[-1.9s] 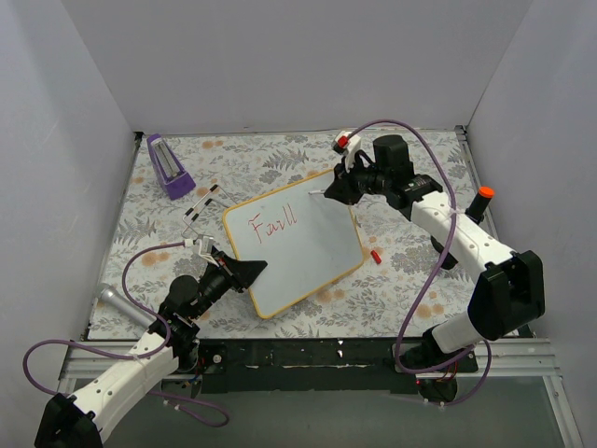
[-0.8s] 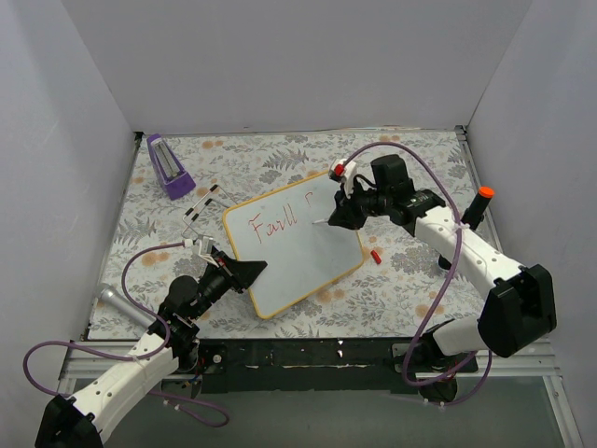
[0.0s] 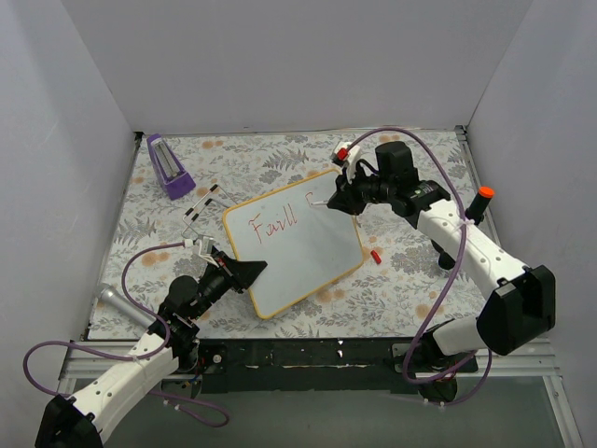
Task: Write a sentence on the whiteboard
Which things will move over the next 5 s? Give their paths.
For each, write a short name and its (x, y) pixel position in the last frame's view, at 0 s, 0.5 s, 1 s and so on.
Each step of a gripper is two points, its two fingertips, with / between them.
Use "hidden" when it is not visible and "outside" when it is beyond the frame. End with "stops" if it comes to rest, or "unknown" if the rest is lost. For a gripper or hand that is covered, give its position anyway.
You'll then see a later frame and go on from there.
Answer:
white marker with red tip: (326, 203) (323, 204) (324, 207) (324, 218) (320, 224) (319, 210) (328, 197) (331, 196) (336, 199) stops
robot's right gripper: (328, 203)/(329, 201) (326, 204)/(327, 202) (326, 205)/(327, 203) (329, 216)/(330, 214) (321, 221)/(323, 219) (322, 208)/(323, 207) (330, 198)/(332, 196) (332, 195)/(333, 193) (338, 199)/(339, 197) stops

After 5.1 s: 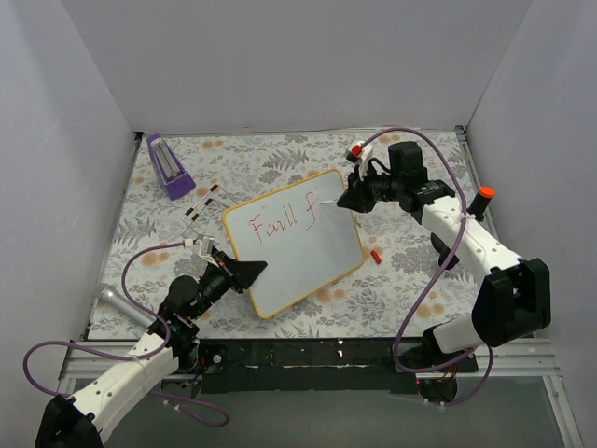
white marker with red tip: (335, 202) (335, 204) (335, 206) (337, 207) (339, 208) (342, 198) (344, 186) (346, 190) (350, 181) (347, 180) (351, 204)
robot's right gripper: (338, 201)/(339, 200) (336, 201)/(337, 199) (337, 209)/(338, 207) (340, 201)/(342, 199) (341, 199)/(342, 198) (348, 200)/(349, 199) (345, 184)/(346, 183) (348, 204)/(350, 203) (352, 183)/(354, 181) (350, 180)/(351, 178) (354, 205)/(355, 204)

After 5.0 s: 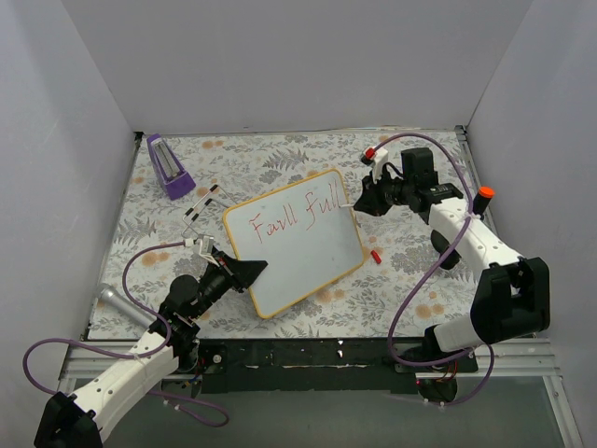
white marker with red tip: (352, 205) (355, 188) (329, 227) (332, 227) (325, 239) (306, 256) (290, 263) (288, 258) (289, 250) (293, 252) (290, 262)
robot's right gripper: (354, 205)/(356, 204) (358, 187)/(359, 186) (331, 226)/(331, 223) (334, 227)/(335, 224) (333, 233)/(333, 231) (306, 259)/(306, 256) (291, 262)/(291, 259) (289, 258)/(289, 255) (291, 249)/(291, 246) (295, 252)/(295, 250) (292, 261)/(292, 259)

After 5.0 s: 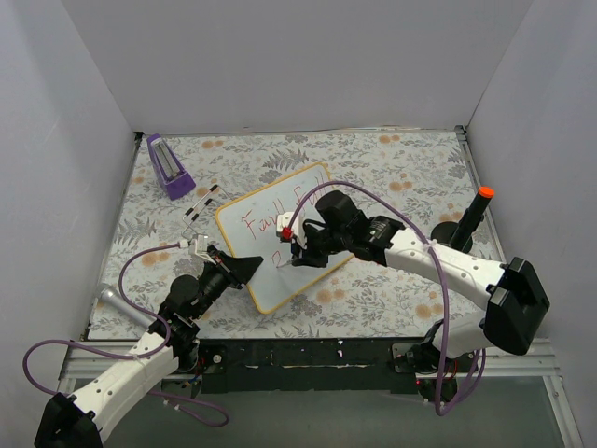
white marker with red tip: (290, 262) (286, 251) (297, 233) (297, 232) (296, 241) (303, 256) (298, 264) (300, 246) (299, 244) (299, 248) (299, 262)
robot's right gripper: (292, 262)/(292, 259) (288, 251)/(288, 248) (302, 227)/(303, 225) (298, 233)/(299, 231) (297, 238)/(298, 236) (305, 255)/(305, 253) (300, 262)/(300, 260) (301, 244)/(301, 241) (300, 242)/(301, 240) (301, 247)/(302, 245) (301, 261)/(302, 258)

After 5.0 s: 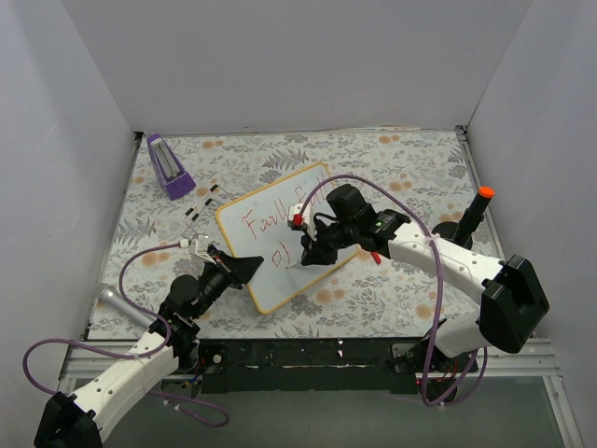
white marker with red tip: (299, 263) (299, 243) (297, 245) (299, 243) (304, 243) (308, 240) stops
robot's right gripper: (301, 261)/(301, 259) (300, 242)/(301, 240) (299, 244)/(299, 242) (303, 238)/(304, 235) (305, 243)/(306, 241) (311, 238)/(312, 236) stops

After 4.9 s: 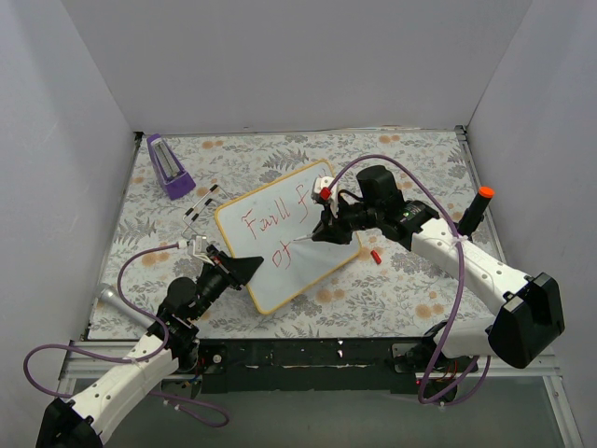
white marker with red tip: (310, 237) (311, 236) (312, 235) (312, 234) (314, 232) (316, 231) (318, 228) (319, 222) (314, 229) (312, 230) (312, 234)
robot's right gripper: (312, 236)/(312, 233) (313, 235)/(313, 232) (314, 234)/(314, 231) (314, 234)/(314, 231) (314, 233)/(314, 231) (317, 231)/(318, 228) (320, 229)/(321, 227) (321, 221)/(321, 218) (315, 228)/(316, 226) (314, 230)/(314, 228) (317, 240)/(317, 238)

